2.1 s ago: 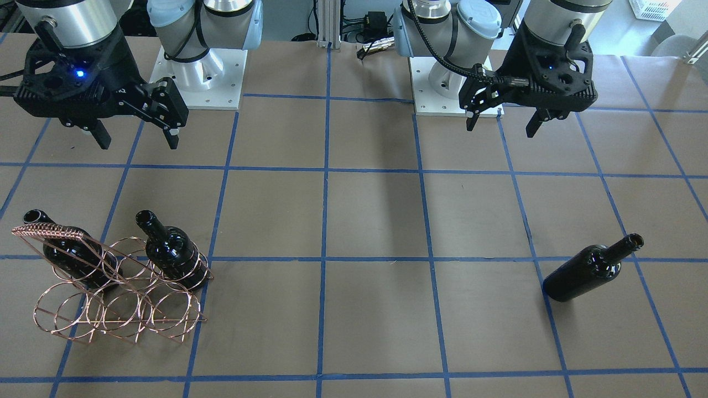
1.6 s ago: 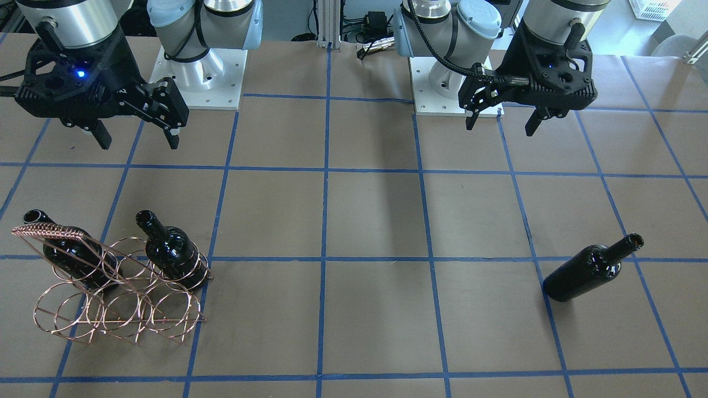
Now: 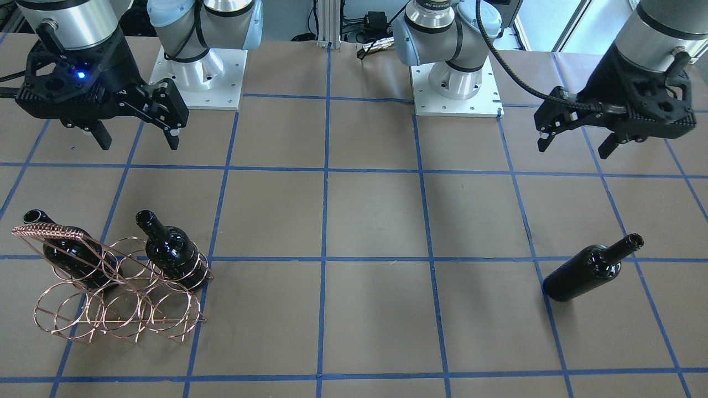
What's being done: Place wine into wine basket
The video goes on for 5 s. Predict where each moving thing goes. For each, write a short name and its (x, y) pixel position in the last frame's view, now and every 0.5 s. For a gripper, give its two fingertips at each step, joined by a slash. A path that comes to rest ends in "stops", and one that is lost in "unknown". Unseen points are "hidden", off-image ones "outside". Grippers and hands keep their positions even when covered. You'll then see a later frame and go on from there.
dark wine bottle: (587, 270) (587, 270) (587, 270) (587, 270) (587, 270) (587, 270) (586, 270) (585, 270) (584, 271) (569, 261) (543, 247)
robot's left gripper: (597, 155)/(541, 149) (648, 197)/(593, 191) (665, 247)/(614, 240) (655, 261)/(608, 254) (641, 262)/(601, 256) (633, 262)/(601, 258) (631, 258)/(605, 254) (623, 255)/(606, 253) (621, 254)/(605, 252) (606, 240)/(589, 237) (553, 218)/(534, 216)

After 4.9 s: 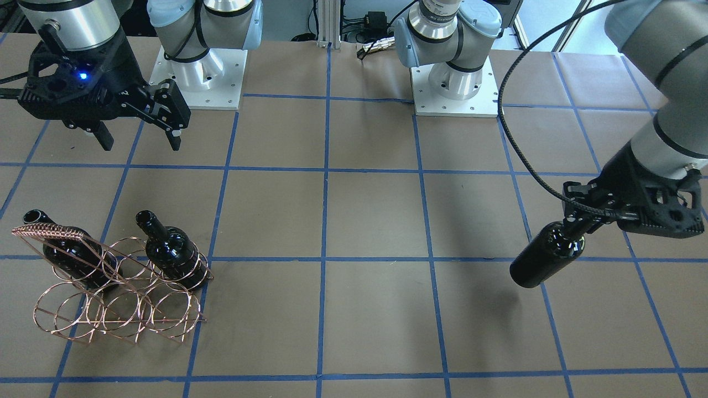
dark wine bottle: (552, 250) (479, 231) (418, 213) (387, 199) (355, 185) (345, 178) stops
robot's left gripper: (560, 220)/(541, 218) (504, 205)/(485, 203) (433, 181)/(414, 180) (378, 165)/(361, 163) (362, 156)/(345, 154) (356, 153)/(340, 151) (354, 153)/(338, 150) (353, 153)/(338, 151) (360, 149)/(324, 144) (369, 142)/(319, 135) (436, 152)/(381, 144)

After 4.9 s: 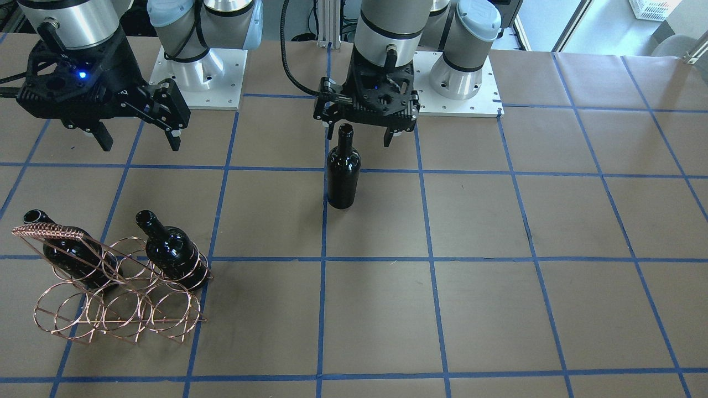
dark wine bottle: (343, 174) (343, 174) (343, 174) (343, 174) (343, 174) (340, 173) (333, 173) (327, 173) (289, 175) (201, 181) (113, 187)
robot's left gripper: (424, 150)/(369, 142) (524, 160)/(466, 151) (544, 147)/(488, 139) (542, 140)/(486, 136) (539, 142)/(484, 137) (536, 142)/(482, 140) (538, 142)/(485, 142) (540, 133)/(486, 134) (539, 101)/(486, 102) (540, 84)/(486, 84) (539, 83)/(484, 82)
robot's right gripper: (174, 147)/(110, 147) (184, 151)/(122, 149) (252, 149)/(195, 144) (345, 130)/(296, 122) (371, 135)/(328, 128) (362, 142)/(328, 136) (349, 144)/(330, 141) (345, 143)/(329, 140) (292, 132)/(274, 129) (166, 128)/(145, 124) (84, 140)/(62, 135)

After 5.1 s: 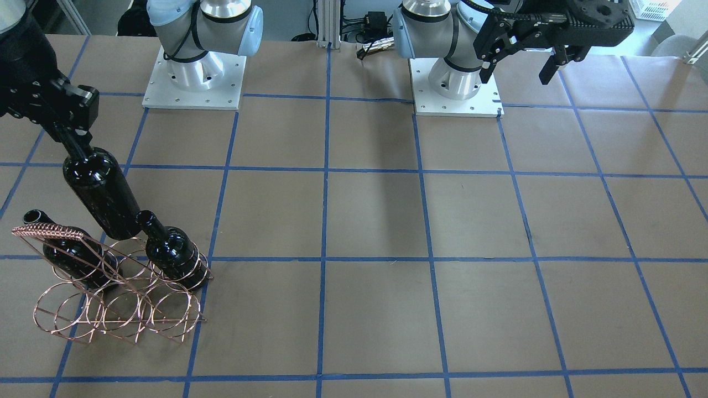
dark wine bottle: (100, 188) (98, 208) (97, 227) (101, 232) (107, 237) (112, 242) (117, 247) stops
robot's left gripper: (538, 83)/(484, 82) (538, 85)/(484, 84) (543, 76)/(488, 76) (544, 72)/(489, 71) (549, 70)/(493, 70) (551, 65)/(495, 65) (550, 64)/(494, 65) (548, 66)/(492, 66) stops
robot's right gripper: (81, 145)/(58, 140) (78, 174)/(56, 170) (72, 189)/(50, 185) (75, 195)/(54, 190) (82, 201)/(62, 197) (97, 218)/(77, 215) (110, 231)/(91, 228) (104, 216)/(57, 210) (119, 151)/(55, 143) (163, 119)/(101, 113) (165, 92)/(101, 88)

